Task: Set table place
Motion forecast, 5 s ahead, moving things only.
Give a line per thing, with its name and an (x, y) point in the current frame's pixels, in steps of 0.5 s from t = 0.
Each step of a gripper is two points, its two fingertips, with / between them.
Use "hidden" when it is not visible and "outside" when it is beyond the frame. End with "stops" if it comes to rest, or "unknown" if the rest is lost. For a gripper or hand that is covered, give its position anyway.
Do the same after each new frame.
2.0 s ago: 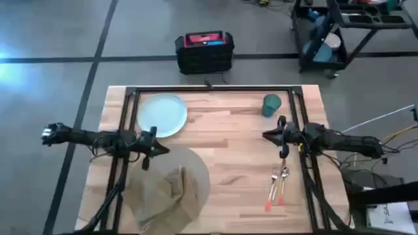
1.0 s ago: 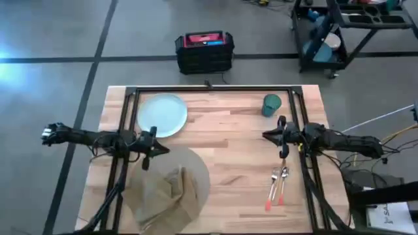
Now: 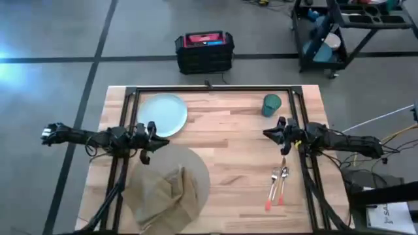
tan cloth napkin: (163, 201) (163, 201) (163, 201) (168, 201) (170, 195) (165, 184) (163, 186) (178, 176) (196, 152) (202, 148) (203, 148)
round grey-brown placemat: (170, 183) (170, 183) (170, 184) (170, 189) (170, 193) (170, 193) (171, 193) (184, 183) (209, 161) (213, 158) (213, 159)
left gripper: (170, 141)/(170, 142) (172, 157)/(171, 159) (179, 166)/(176, 172) (182, 170)/(179, 174) (173, 170)/(172, 171) (159, 170)/(157, 172) (159, 180)/(157, 182) (166, 181)/(161, 190) (171, 175)/(162, 186) (190, 152)/(185, 164) (195, 148)/(192, 158)
right gripper: (263, 131)/(263, 133) (259, 135)/(259, 137) (257, 137)/(256, 141) (256, 140)/(255, 144) (242, 145)/(242, 148) (218, 153)/(217, 155) (204, 164)/(204, 172) (214, 159)/(214, 162) (234, 149)/(235, 152) (242, 142)/(240, 150) (244, 141)/(240, 151)

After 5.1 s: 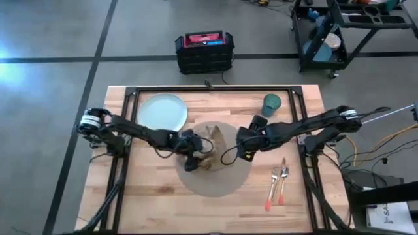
tan cloth napkin: (203, 148) (194, 156) (160, 189) (161, 197) (161, 199) (150, 204) (144, 203) (146, 198) stops
light blue plate: (162, 115) (162, 115) (162, 115) (162, 115) (162, 115) (162, 115) (162, 115) (162, 115) (162, 115) (162, 115) (180, 126)
left gripper: (195, 149)/(193, 157) (181, 156)/(181, 158) (143, 176)/(142, 178) (155, 173)/(151, 177) (171, 179)/(164, 187) (159, 186)/(156, 188) (153, 180)/(149, 184) (155, 168)/(148, 178) (168, 142)/(163, 153) (174, 130)/(170, 140) (183, 140)/(180, 147)
right gripper: (244, 141)/(240, 151) (237, 141)/(234, 150) (237, 139)/(234, 149) (236, 138)/(233, 147) (235, 138)/(232, 147) stops

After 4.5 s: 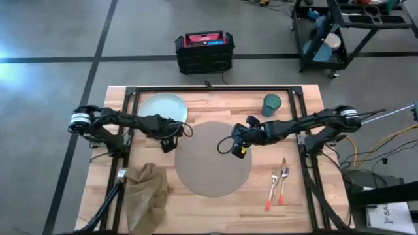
round grey-brown placemat: (213, 159) (213, 159) (213, 159) (213, 158) (214, 156) (214, 156) (213, 156) (212, 152) (212, 141) (212, 127) (212, 124)
light blue plate: (162, 115) (180, 126) (199, 137) (211, 147) (214, 155) (214, 155) (213, 155) (212, 151) (212, 139) (211, 125) (211, 122)
left gripper: (174, 130)/(170, 140) (183, 140)/(180, 147) (192, 151)/(190, 155) (198, 161)/(195, 164) (199, 171)/(195, 175) (189, 162)/(183, 170) (183, 148)/(181, 156) (181, 140)/(181, 143) (182, 127)/(182, 130) (181, 116)/(181, 120) (175, 128)/(174, 134)
right gripper: (236, 135)/(233, 144) (237, 135)/(233, 144) (237, 135)/(234, 144) (238, 134)/(234, 144) (238, 134)/(234, 144) (240, 138)/(238, 148) (242, 145)/(241, 153) (241, 145)/(241, 148) (241, 131)/(241, 134) (243, 116)/(243, 119) (236, 122)/(235, 127)

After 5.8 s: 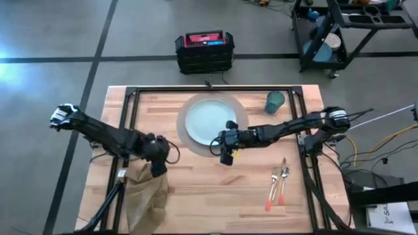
tan cloth napkin: (146, 198) (146, 198) (150, 195) (173, 183) (186, 174) (183, 171) (180, 168) (181, 160) (188, 145) (199, 129) (203, 121)
left gripper: (163, 156)/(159, 166) (163, 163)/(161, 168) (165, 165)/(164, 168) (176, 151)/(175, 153) (181, 139)/(180, 141) (176, 132)/(175, 134) (171, 128)/(170, 130) (165, 119)/(164, 121) (155, 104)/(155, 106) (149, 95)/(149, 97) (146, 90)/(146, 92)
right gripper: (221, 139)/(220, 149) (221, 142)/(219, 153) (221, 146)/(219, 157) (223, 150)/(221, 161) (218, 157)/(215, 167) (205, 168)/(202, 178) (200, 177)/(197, 184) (208, 175)/(207, 177) (227, 156)/(226, 158) (243, 122)/(243, 124) (252, 104)/(251, 106)

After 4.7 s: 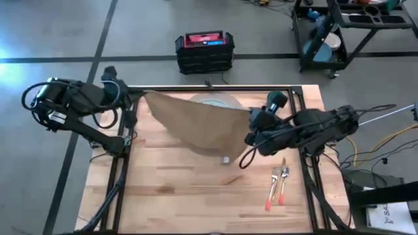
tan cloth napkin: (204, 123) (202, 119) (201, 114) (203, 129) (205, 148) (210, 170) (209, 178) (206, 178) (206, 177) stops
left gripper: (146, 91)/(146, 93) (146, 88)/(146, 90) (146, 85)/(146, 87) (148, 118)/(148, 120) (152, 159)/(152, 161) (159, 199)/(159, 201) (159, 194)/(159, 196) (156, 178)/(156, 180) (158, 176)/(159, 180) (160, 173)/(162, 179) (163, 172)/(165, 180)
right gripper: (250, 109)/(250, 111) (253, 100)/(253, 102) (257, 92)/(256, 94) (256, 114)/(256, 116) (255, 144)/(255, 146) (259, 181)/(259, 183) (251, 182)/(250, 184) (243, 163)/(242, 165) (243, 160)/(242, 164) (243, 156)/(241, 162) (241, 155)/(240, 163)

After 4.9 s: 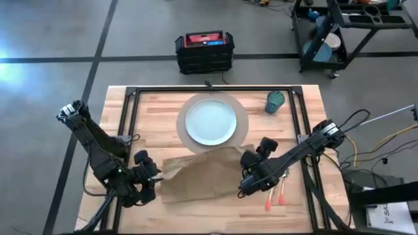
tan cloth napkin: (208, 175) (208, 174) (208, 174) (207, 175) (201, 181) (200, 181) (199, 179) (198, 178) (196, 177) stops
left gripper: (162, 171)/(164, 179) (170, 178)/(170, 187) (178, 183)/(178, 193) (177, 187)/(176, 191) (170, 192)/(170, 196) (178, 190)/(179, 194) (174, 186)/(174, 190) (170, 183)/(169, 186) stops
right gripper: (242, 153)/(241, 161) (237, 163)/(236, 172) (231, 171)/(231, 180) (225, 174)/(225, 178) (234, 177)/(234, 181) (243, 175)/(243, 179) (241, 167)/(241, 172) (240, 159)/(239, 164) (232, 160)/(231, 165) (215, 176)/(214, 179) (232, 161)/(231, 166)

